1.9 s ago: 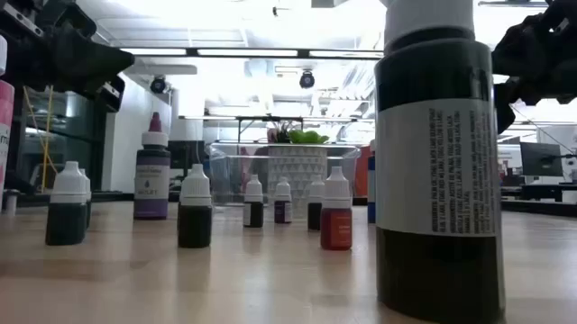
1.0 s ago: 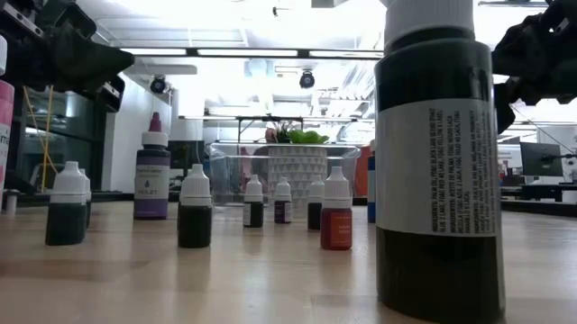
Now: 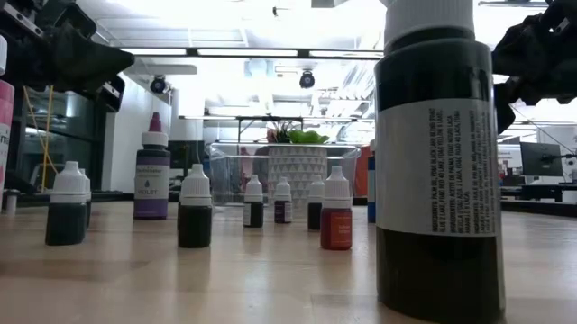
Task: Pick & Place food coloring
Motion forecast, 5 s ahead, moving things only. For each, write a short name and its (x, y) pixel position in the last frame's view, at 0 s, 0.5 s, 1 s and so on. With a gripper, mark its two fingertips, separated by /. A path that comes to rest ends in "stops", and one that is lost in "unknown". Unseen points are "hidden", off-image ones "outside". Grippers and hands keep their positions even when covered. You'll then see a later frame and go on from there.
right gripper: (472, 62)/(476, 65) (472, 62)/(476, 65) (472, 62)/(476, 65) (472, 63)/(475, 65) (471, 66)/(470, 68) (471, 68)/(465, 71) (478, 100)/(459, 102) (485, 131)/(454, 132) (487, 149)/(452, 149) (486, 164)/(450, 162) (486, 178)/(449, 176)

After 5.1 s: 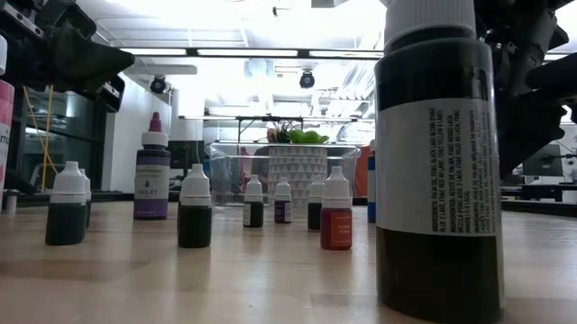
right gripper: (486, 181)/(449, 178) (485, 182)/(450, 180) (485, 183)/(452, 181) (484, 184)/(453, 183) (479, 184)/(463, 183) (477, 184)/(465, 183) (482, 168)/(471, 168) (438, 91)/(431, 93) (382, 120)/(377, 121) (327, 148)/(324, 148) (323, 186)/(318, 185)

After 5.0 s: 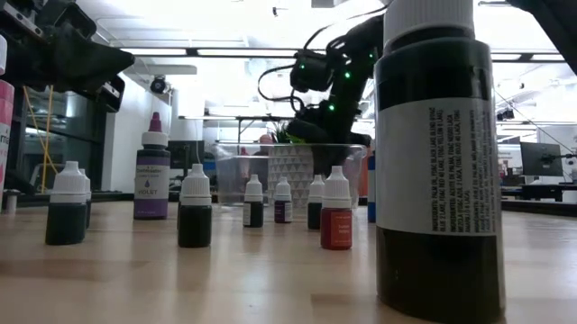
right gripper: (323, 186)/(318, 185) (323, 188)/(317, 187) (319, 185)/(311, 183) (320, 144)/(309, 139) (382, 94)/(365, 92) (452, 96)/(415, 97) (472, 150)/(419, 150) (468, 179)/(415, 177) (460, 180)/(418, 178) (440, 179)/(421, 178) (393, 137)/(386, 137)

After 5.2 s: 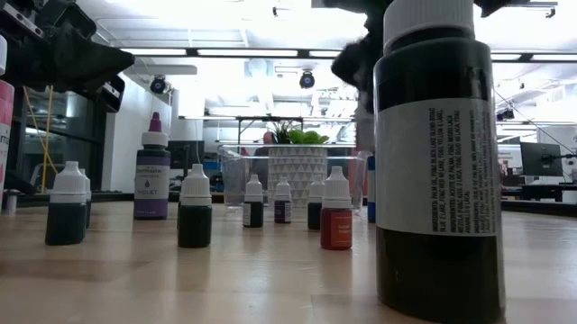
small labeled dropper bottle: (365, 125) (352, 86) (339, 110) (332, 164) hidden hidden hidden hidden hidden hidden hidden
right gripper: (367, 110)/(362, 111) (354, 76)/(350, 75) (341, 104)/(338, 102) (332, 163)/(328, 161) (330, 184)/(327, 182) (328, 186)/(324, 184) (328, 188)/(323, 186) (329, 190)/(324, 188) (329, 186)/(322, 182) (331, 161)/(323, 156) (334, 114)/(328, 108)

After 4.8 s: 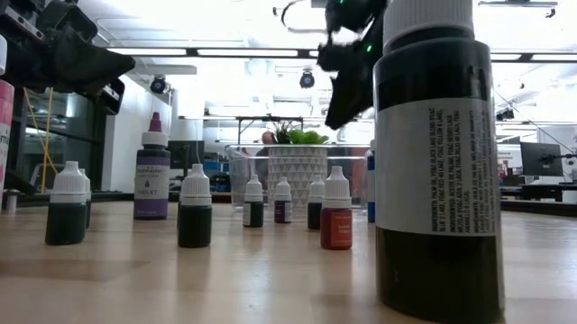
small dark dropper bottle: (317, 202) (317, 202) (317, 202) (317, 202) (317, 202) (317, 202) (317, 202) (315, 202) (312, 146) (309, 89) (333, 111)
right gripper: (334, 129)/(325, 123) (334, 91)/(331, 86) (352, 121)/(344, 116) (339, 153)/(332, 148) (326, 180)/(316, 176) (319, 193)/(306, 195) (318, 195)/(307, 195) (314, 195)/(311, 193) (311, 139)/(308, 137) (308, 82)/(306, 81) (331, 108)/(329, 105)

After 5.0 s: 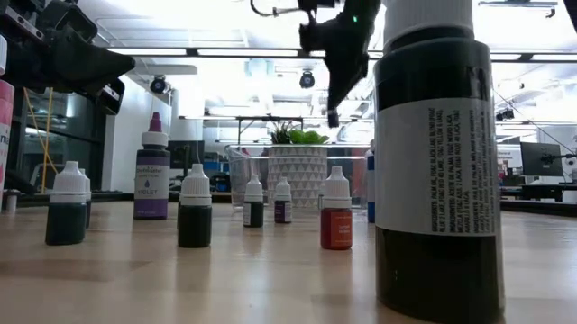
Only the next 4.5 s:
small dark dropper bottle: (333, 111) (341, 149) (342, 167) (346, 177) (347, 185) (347, 190) hidden hidden hidden hidden
right gripper: (331, 108)/(329, 105) (339, 142)/(335, 140) (340, 159)/(338, 158) (344, 169)/(341, 168) (347, 178)/(342, 176) (347, 182)/(342, 181) (348, 181)/(339, 178) (346, 153)/(337, 148) (328, 93)/(324, 89) (322, 95)/(318, 90)

